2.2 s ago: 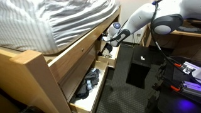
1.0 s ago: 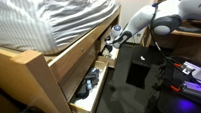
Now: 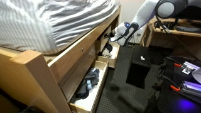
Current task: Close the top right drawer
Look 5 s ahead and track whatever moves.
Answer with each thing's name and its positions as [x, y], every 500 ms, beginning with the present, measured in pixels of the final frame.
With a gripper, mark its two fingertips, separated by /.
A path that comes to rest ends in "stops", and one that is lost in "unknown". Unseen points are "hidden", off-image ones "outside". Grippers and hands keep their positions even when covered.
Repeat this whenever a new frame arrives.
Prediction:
gripper: [111, 39]/[105, 38] [111, 37]/[105, 36] [112, 38]/[105, 37] [112, 42]/[106, 42] [112, 43]/[106, 43] [102, 43]/[96, 44] [105, 41]/[99, 42] [111, 37]/[104, 38] [109, 39]/[103, 42] [114, 43]/[109, 45] [115, 42]/[109, 43]

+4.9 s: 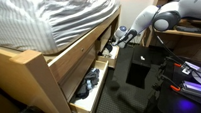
gripper: [114, 43]/[109, 44] [116, 38]/[110, 37] [115, 38]/[109, 38] [118, 34]/[111, 32] [117, 36]/[110, 36] [116, 39]/[109, 40] [121, 40]/[115, 41] [123, 40]/[118, 42] [118, 41]/[114, 44] [117, 41]/[113, 44] [108, 41]/[105, 44]

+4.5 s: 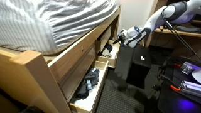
gripper: [117, 41]/[113, 44] [108, 40]/[104, 43] [107, 33]/[102, 37] [107, 33]/[102, 37] [105, 34]/[100, 39] [110, 32]/[105, 37] [111, 33]/[107, 38] [108, 35]/[105, 41] [111, 39]/[109, 44] [107, 41]/[106, 46] [103, 44]/[104, 50]

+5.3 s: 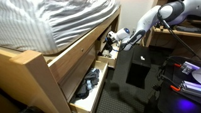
gripper: [103, 43]/[104, 49] [108, 38]/[107, 43] [107, 38]/[105, 43] [101, 36]/[99, 42] [104, 37]/[103, 43] [107, 38]/[105, 44] [109, 39]/[107, 45] [111, 41]/[108, 46] [107, 43]/[106, 48] stops

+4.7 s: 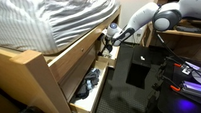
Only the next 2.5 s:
gripper: [105, 41]/[106, 47] [105, 46]/[107, 51] [114, 47]/[118, 51] [111, 47]/[114, 51] [102, 40]/[105, 46] [99, 38]/[102, 45]

